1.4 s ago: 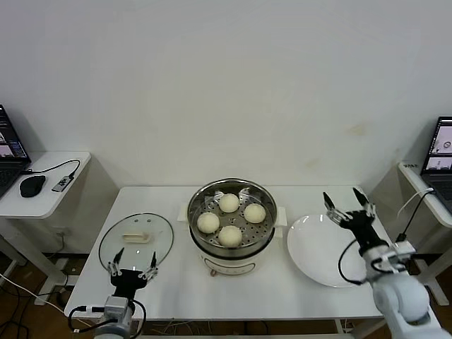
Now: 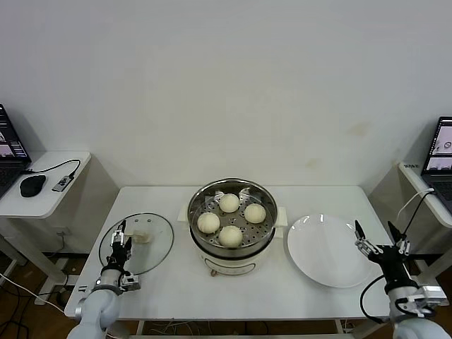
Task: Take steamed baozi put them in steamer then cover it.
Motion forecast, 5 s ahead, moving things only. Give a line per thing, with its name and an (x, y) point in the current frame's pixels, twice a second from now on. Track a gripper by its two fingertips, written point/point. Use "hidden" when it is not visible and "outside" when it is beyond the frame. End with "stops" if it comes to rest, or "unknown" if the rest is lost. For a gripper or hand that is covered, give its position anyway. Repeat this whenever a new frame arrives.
glass lid with cream handle: (136, 244) (136, 244) (136, 244) (134, 244) (132, 244) (126, 240) (124, 228) (153, 212) (184, 205) (211, 205) (237, 206)
robot's left gripper: (126, 221)/(132, 238) (125, 215)/(131, 232) (125, 213)/(131, 229) (127, 220)/(130, 227) (127, 226)/(127, 227) (118, 219)/(119, 220) (107, 205)/(108, 207) (135, 189)/(136, 191) (174, 173)/(175, 175) (212, 170)/(213, 172) (230, 178)/(230, 180)
robot's right gripper: (392, 225)/(361, 223) (395, 229)/(364, 226) (397, 231)/(366, 228) (401, 233)/(369, 230) (401, 232)/(368, 229) (398, 226)/(366, 224) (394, 226)/(361, 224) (392, 232)/(359, 229) (394, 238)/(362, 234) (394, 242)/(362, 239) (394, 243)/(362, 240)

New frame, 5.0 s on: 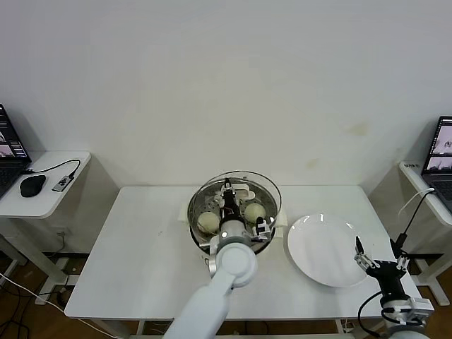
glass lid with cream handle: (237, 206) (234, 211) stops
robot's left gripper: (230, 178)/(230, 180) (228, 186)/(228, 188) (227, 190)/(227, 192) (228, 191)/(228, 193) (231, 186)/(233, 200) (232, 184)/(237, 206) (207, 180)/(220, 202) (156, 213)/(185, 225) (138, 254)/(168, 259) (130, 265)/(161, 268) (125, 266)/(157, 269)
robot's right gripper: (394, 243)/(362, 240) (395, 243)/(363, 239) (395, 242)/(363, 239) (395, 242)/(363, 238) (396, 242)/(364, 239) (400, 242)/(368, 238) (391, 244)/(359, 241) (364, 255)/(334, 256) (351, 260)/(323, 261) (350, 262)/(322, 262) (356, 257)/(327, 257)

